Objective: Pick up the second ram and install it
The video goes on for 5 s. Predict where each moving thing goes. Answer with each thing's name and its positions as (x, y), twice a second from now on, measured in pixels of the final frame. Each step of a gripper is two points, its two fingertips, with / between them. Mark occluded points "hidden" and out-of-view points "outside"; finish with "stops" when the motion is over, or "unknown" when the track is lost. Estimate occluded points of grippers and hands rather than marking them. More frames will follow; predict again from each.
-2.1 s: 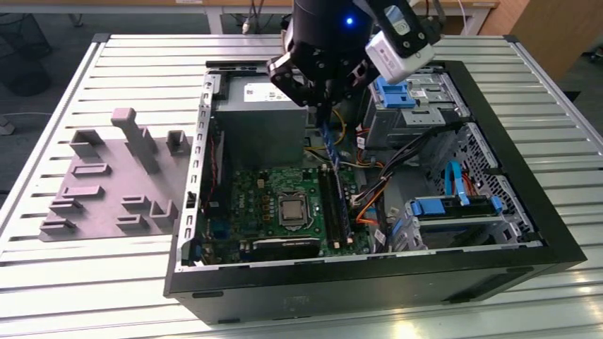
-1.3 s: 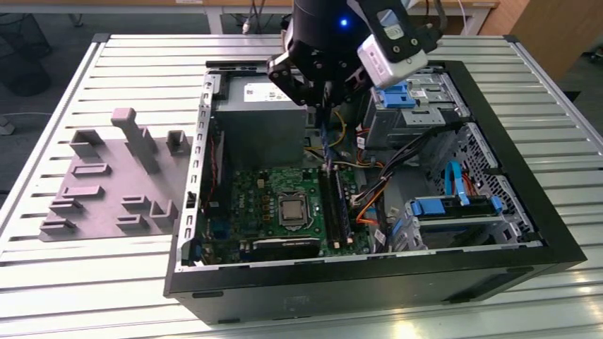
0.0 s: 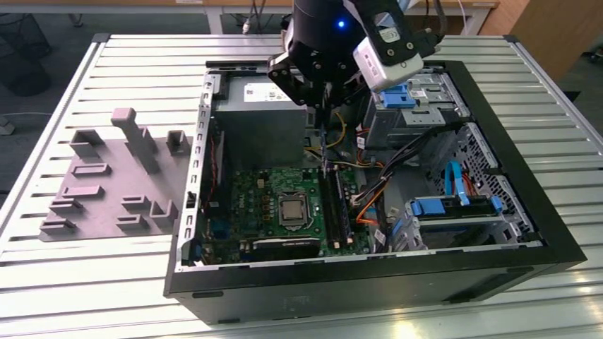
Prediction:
RAM stick: (324, 146) (326, 149) (328, 152) (328, 156) (327, 159) (327, 161) stops
gripper: (322, 131)/(318, 131) (324, 133)/(321, 133) (327, 135)/(324, 135) (326, 139)/(323, 139) (326, 142)/(323, 142) (326, 145)/(323, 145) stops

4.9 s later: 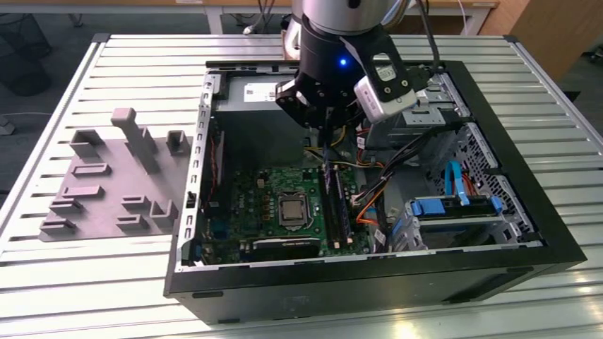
RAM stick: (327, 165) (328, 167) (328, 170) (328, 173) (329, 176) (329, 179) (330, 182) (331, 185) stops
gripper: (325, 148)/(322, 148) (326, 149)/(323, 149) (326, 152)/(323, 152) (326, 156)/(323, 157) (327, 163)/(324, 163) (328, 165)/(325, 166) (328, 169)/(325, 169) (329, 172)/(327, 172) (330, 175)/(327, 175) stops

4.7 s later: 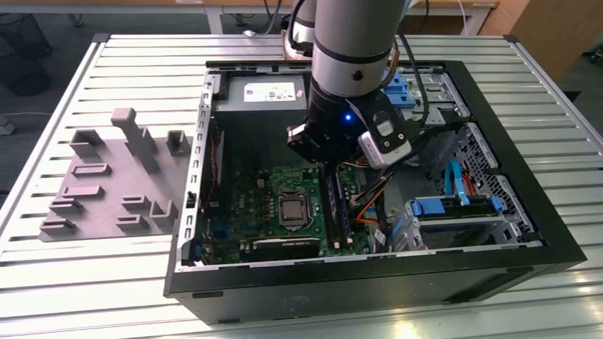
gripper: (330, 177)/(327, 177) (331, 178)/(328, 179) (330, 182)/(327, 182) (330, 183)/(327, 183) (330, 183)/(327, 183) (330, 183)/(327, 183) (330, 186)/(328, 186) (332, 188)/(329, 188) (332, 188)/(330, 189) (332, 191)/(330, 191) (332, 194)/(330, 194)

